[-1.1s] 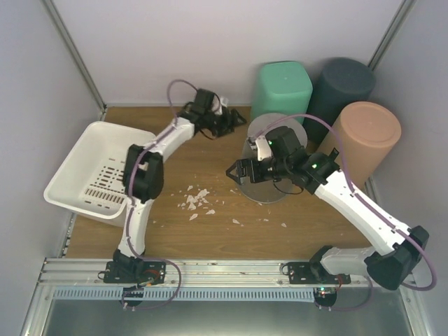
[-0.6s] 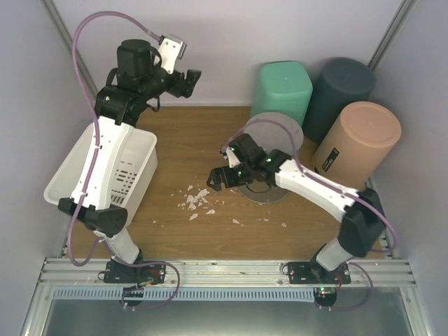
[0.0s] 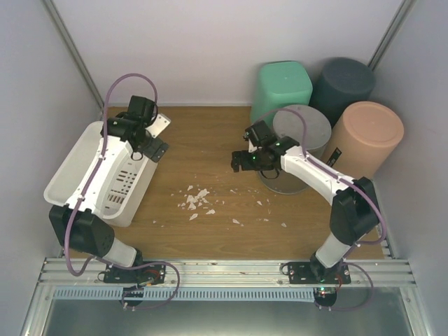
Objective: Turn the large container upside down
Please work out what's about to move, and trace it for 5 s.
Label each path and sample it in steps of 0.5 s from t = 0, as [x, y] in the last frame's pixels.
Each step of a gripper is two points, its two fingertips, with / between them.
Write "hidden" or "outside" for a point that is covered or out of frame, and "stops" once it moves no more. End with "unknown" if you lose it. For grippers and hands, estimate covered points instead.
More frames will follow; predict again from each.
large white slotted basket: [103, 173] [103, 173] [103, 173] [125, 150] [174, 113] [193, 120] [201, 125] [212, 124] [209, 125] [196, 133] [198, 133]
robot's left gripper: [138, 135]/[160, 152] [132, 161]/[147, 174] [133, 176]/[140, 183] [139, 160]/[141, 162] [168, 114]/[170, 116] [172, 115]/[172, 114] [171, 118]/[170, 116] [185, 115]/[184, 114] [183, 129]/[178, 118] [172, 150]/[166, 131] [169, 141]/[166, 123]
robot's right gripper: [232, 165]/[256, 164] [239, 164]/[263, 162] [240, 162]/[264, 160] [241, 160]/[266, 158] [249, 145]/[275, 143] [260, 136]/[288, 136] [261, 138]/[290, 138] [260, 135]/[289, 136] stops

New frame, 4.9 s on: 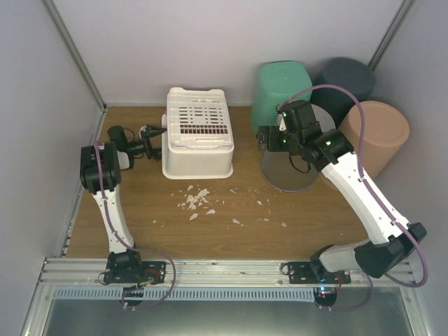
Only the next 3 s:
large white slotted basket: [198, 134] [199, 132] [213, 130] [219, 131] [225, 132] stops
green square bin: [280, 102] [280, 102] [280, 102] [282, 102] [284, 102] [288, 102] [289, 102]
robot's left gripper: [171, 149]/[167, 130] [169, 144]/[170, 127] [181, 137]/[185, 122] [191, 136]/[195, 121] [193, 131]/[197, 116] [197, 124]/[200, 110] [184, 115]/[189, 102]
robot's right gripper: [257, 135]/[286, 135] [257, 136]/[286, 136] [260, 135]/[289, 135] [275, 135]/[306, 136] [280, 136]/[312, 138] [281, 139]/[312, 141] [288, 138]/[320, 140]

